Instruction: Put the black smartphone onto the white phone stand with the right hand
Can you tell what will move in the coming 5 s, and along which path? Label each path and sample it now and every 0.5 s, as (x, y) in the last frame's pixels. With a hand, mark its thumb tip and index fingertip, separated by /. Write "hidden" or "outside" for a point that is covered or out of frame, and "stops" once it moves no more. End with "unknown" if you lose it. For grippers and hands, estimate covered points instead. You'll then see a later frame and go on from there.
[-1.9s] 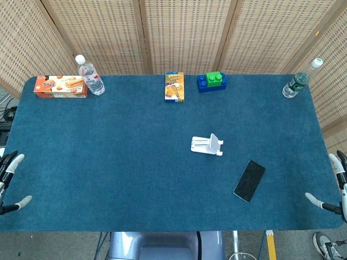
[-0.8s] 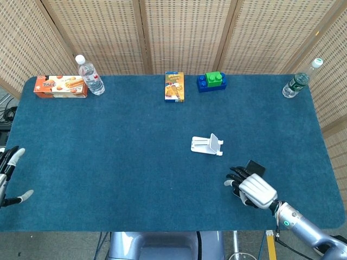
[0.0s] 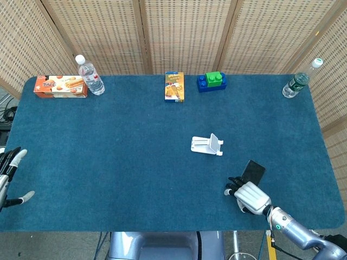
black smartphone: (249, 181) (255, 179) (265, 175) (275, 167) (275, 167) (275, 167) (275, 167) (275, 167) (275, 167) (275, 166) (272, 159)
right hand: (242, 211)/(226, 194) (255, 216)/(240, 201) (277, 217)/(262, 201) (296, 204)/(286, 191) (287, 187)/(286, 156) (269, 178)/(273, 146) (259, 180)/(265, 151) (260, 178)/(269, 150) (263, 175)/(271, 151) (262, 173)/(270, 150) (259, 166)/(266, 146)

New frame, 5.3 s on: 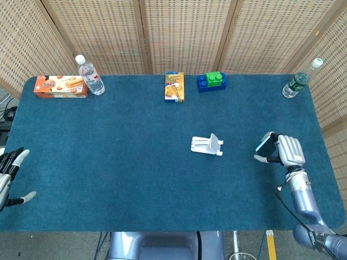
black smartphone: (269, 151) (250, 135) (225, 136) (215, 136) (215, 136) (213, 137) stops
left hand: (36, 192)/(29, 151) (36, 190)/(30, 148) (37, 186)/(31, 146) (38, 184)/(32, 144) (39, 184)/(33, 144) stops
right hand: (255, 157)/(262, 140) (237, 143)/(243, 126) (217, 147)/(217, 130) (209, 149)/(207, 131) (209, 148)/(208, 130) (206, 148)/(205, 129) (204, 147)/(203, 128) (202, 147)/(202, 129) (202, 149)/(201, 130) (203, 149)/(200, 130) (205, 145)/(200, 117)

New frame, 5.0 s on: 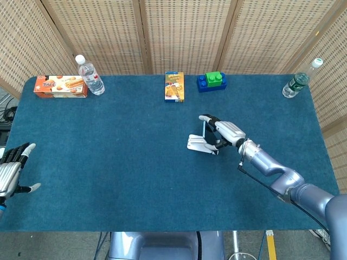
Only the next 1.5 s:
right hand: (205, 145)/(200, 117) (210, 147)/(204, 119) (214, 149)/(208, 120) (233, 144)/(230, 112)

